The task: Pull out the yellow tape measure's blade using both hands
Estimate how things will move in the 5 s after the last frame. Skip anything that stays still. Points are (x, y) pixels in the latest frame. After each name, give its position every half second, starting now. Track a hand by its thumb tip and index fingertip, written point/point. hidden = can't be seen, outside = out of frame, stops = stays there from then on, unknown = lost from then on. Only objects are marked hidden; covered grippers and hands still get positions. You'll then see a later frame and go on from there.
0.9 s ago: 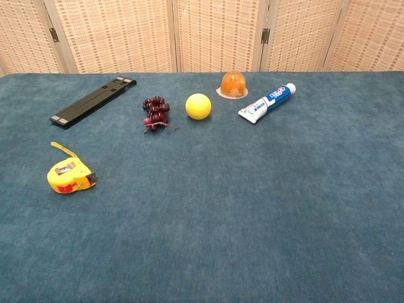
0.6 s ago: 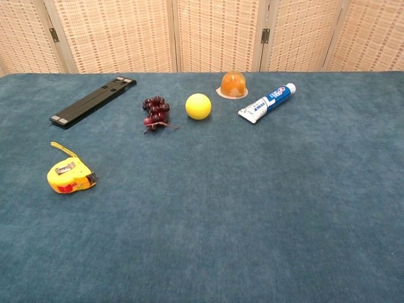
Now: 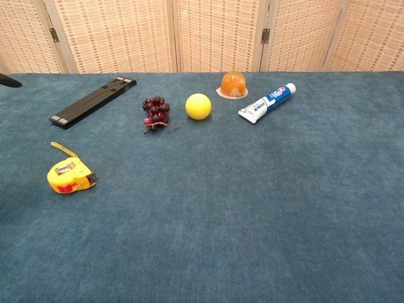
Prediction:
yellow tape measure: (70, 175) (70, 175) (70, 175) (70, 176) (68, 177) (68, 177) (72, 176) (82, 156) (105, 126) (146, 113) (175, 103)
left robot hand: (0, 139)/(21, 85) (30, 171)/(80, 125) (43, 187)/(93, 150) (47, 191)/(93, 158) (36, 192)/(79, 159) (45, 190)/(85, 158) (52, 188)/(85, 161) (63, 170)/(91, 141) (86, 145)/(113, 107) (127, 133)/(151, 93) (158, 124)/(178, 83)

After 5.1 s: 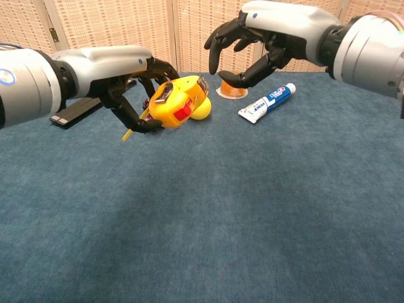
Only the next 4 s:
yellow tape measure: (178, 102) (181, 102) (179, 104) (173, 104) (169, 103) (162, 102) (158, 101) (143, 104) (120, 110)
left robot hand: (161, 123)/(180, 81) (163, 124)/(182, 82) (162, 124)/(181, 83) (156, 122)/(175, 84) (152, 120)/(171, 84) (145, 119)/(163, 83) (142, 118)/(159, 83) (124, 122)/(141, 88) (98, 129)/(113, 97)
right robot hand: (219, 73)/(212, 73) (208, 80)/(203, 77) (205, 85)/(199, 80) (200, 87)/(195, 81) (199, 90)/(194, 84) (199, 91)/(196, 88) (198, 90)/(198, 88) (216, 79)/(217, 78) (285, 52)/(282, 52)

